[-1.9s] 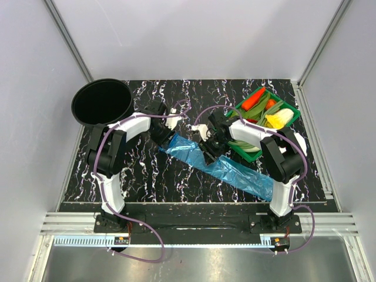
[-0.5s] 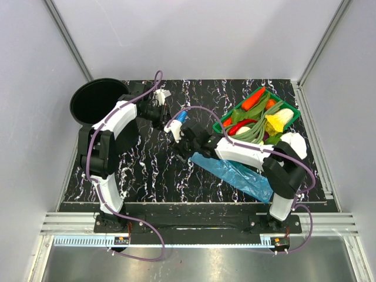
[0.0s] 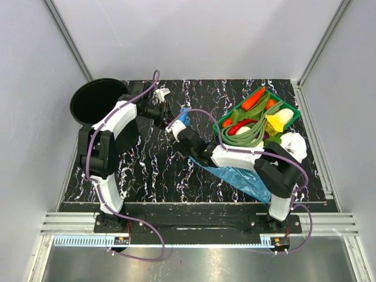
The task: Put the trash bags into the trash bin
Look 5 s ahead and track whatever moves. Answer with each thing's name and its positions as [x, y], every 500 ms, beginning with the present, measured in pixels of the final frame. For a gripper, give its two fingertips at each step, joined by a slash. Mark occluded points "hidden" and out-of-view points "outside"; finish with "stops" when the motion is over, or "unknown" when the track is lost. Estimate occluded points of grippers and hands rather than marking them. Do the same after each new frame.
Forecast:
blue trash bag roll: [182, 120] [183, 119] [181, 123] [182, 127] [183, 131] [184, 131] [186, 133] stops
robot's left gripper: [179, 129]/[181, 128] [180, 128]/[181, 127] [176, 130]/[177, 130] [174, 133]/[176, 133] [174, 138]/[175, 138] [174, 140]/[175, 140] [178, 136]/[178, 137] [178, 139]/[179, 139] stops
robot's right gripper: [181, 147]/[190, 139] [187, 143]/[187, 143] [193, 139]/[193, 139] [190, 141]/[190, 141] [198, 146]/[198, 146] [200, 149]/[207, 147] [200, 145]/[209, 136] [196, 144]/[202, 133] [192, 142]/[194, 133] [192, 138]/[193, 137] [192, 138]/[192, 138]

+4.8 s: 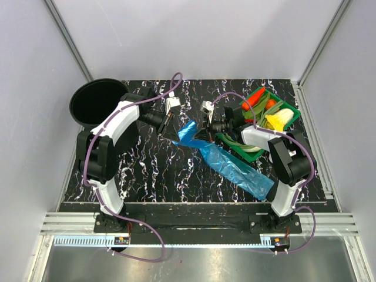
robot's right gripper: [192, 138]/[192, 138] [192, 136]/[192, 136] [190, 134]/[190, 134] [192, 138]/[192, 138] [196, 142]/[196, 142] [197, 145]/[200, 143] [188, 142]/[195, 139] [188, 143]/[188, 143] [187, 142]/[187, 142] [188, 142]/[188, 142] [193, 143]/[199, 141]

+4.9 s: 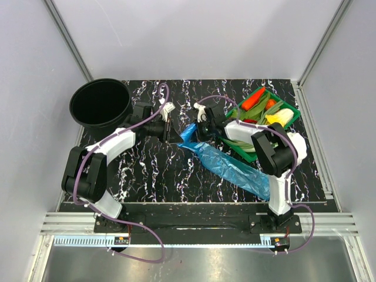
blue trash bag roll: [189, 136] [191, 132] [188, 127] [182, 129] [178, 130] [177, 132] [177, 134] [176, 135] [174, 135] stops
long unrolled blue trash bag: [235, 170] [236, 170] [237, 170] [235, 169] [232, 168] [229, 167] [228, 166] [226, 165] [224, 164] stops
robot's left gripper: [183, 140]/[184, 141] [186, 136]/[186, 136] [182, 128]/[182, 129] [175, 134]/[176, 134] [172, 134]/[174, 134] [172, 137]/[173, 137] [172, 138]/[173, 138] [171, 141]/[173, 141] [170, 141]/[172, 140] stops
robot's right gripper: [191, 142]/[193, 141] [197, 139]/[207, 135] [199, 139]/[206, 138] [190, 137]/[194, 138] [181, 138]/[182, 138] [180, 139]/[180, 139] [177, 139]/[177, 139] stops

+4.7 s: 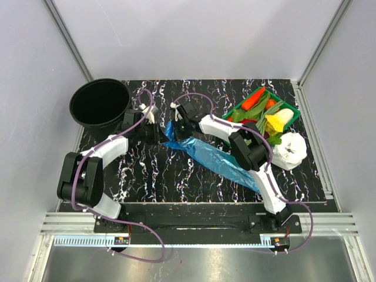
blue trash bag roll: [172, 135] [172, 135] [171, 135] [168, 134] [166, 128] [166, 124] [167, 124] [169, 121] [170, 119] [170, 122] [170, 126]
long unrolled blue trash bag: [223, 163] [222, 162] [220, 161] [218, 161] [214, 162] [212, 164] [213, 165] [215, 165] stops
robot's left gripper: [168, 140]/[169, 140] [168, 140]/[170, 140] [169, 140]/[170, 140] [167, 136]/[169, 136] [159, 130]/[161, 130] [157, 119]/[159, 120] [160, 122]/[161, 123] [162, 118]/[164, 118] stops
robot's right gripper: [176, 142]/[176, 142] [177, 141]/[177, 141] [177, 142]/[177, 142] [178, 142]/[178, 142] [175, 142]/[175, 142] [176, 143]/[176, 143] [190, 143]/[199, 136] [176, 142]/[186, 133] [172, 145]/[176, 142] [177, 142]/[177, 142] [179, 146]/[179, 146]

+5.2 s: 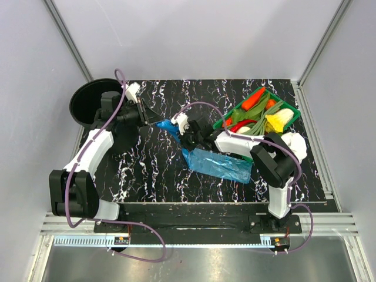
blue trash bag roll: [170, 127] [175, 143] [178, 150] [180, 152] [182, 153] [182, 152] [184, 149] [184, 143] stops
long unrolled blue trash bag: [217, 165] [222, 168] [226, 170] [229, 171] [231, 172] [232, 172] [235, 171] [238, 170] stops
robot's left gripper: [162, 118]/[163, 118] [148, 99]/[148, 99] [165, 111]/[165, 111] [173, 142]/[180, 143] [175, 148]/[183, 152] [182, 151]/[182, 152] [176, 147]/[178, 148] [173, 143]/[174, 143] [157, 143]/[157, 143] [170, 139]/[173, 141] [172, 141]/[180, 145]
robot's right gripper: [182, 146]/[182, 146] [195, 154]/[195, 154] [200, 157]/[200, 157] [203, 159]/[203, 159] [204, 160]/[204, 160] [204, 161]/[204, 161] [211, 158]/[211, 158] [213, 154]/[213, 154] stops

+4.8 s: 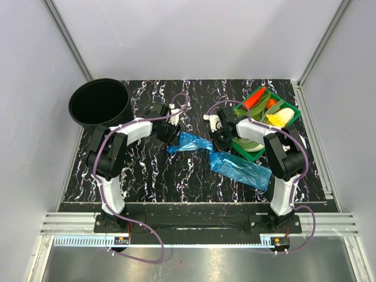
blue trash bag roll: [185, 143] [187, 145] [188, 147] [188, 148] [187, 150] [184, 146] [183, 144] [176, 135] [173, 121] [174, 117] [178, 123]
long unrolled blue trash bag: [240, 169] [242, 170] [243, 170] [243, 170] [242, 170] [240, 169] [236, 168] [232, 166] [233, 166] [236, 166] [241, 167]
robot's left gripper: [170, 141]/[179, 145] [180, 144]/[181, 144] [180, 148]/[182, 149] [181, 149]/[182, 150] [181, 150]/[182, 150] [178, 142]/[179, 143] [183, 144]/[183, 145] [172, 130]/[173, 130] [166, 115]/[166, 116] [161, 112]/[163, 112] [178, 122]/[179, 123]
robot's right gripper: [215, 153]/[215, 153] [215, 153]/[216, 153] [206, 150]/[215, 143] [203, 154]/[209, 148] [204, 155]/[204, 155] [203, 153]/[203, 153] [199, 151]/[199, 151] [194, 149]/[194, 149] [193, 149]/[193, 149] [209, 154]/[209, 154] [203, 139]/[203, 139]

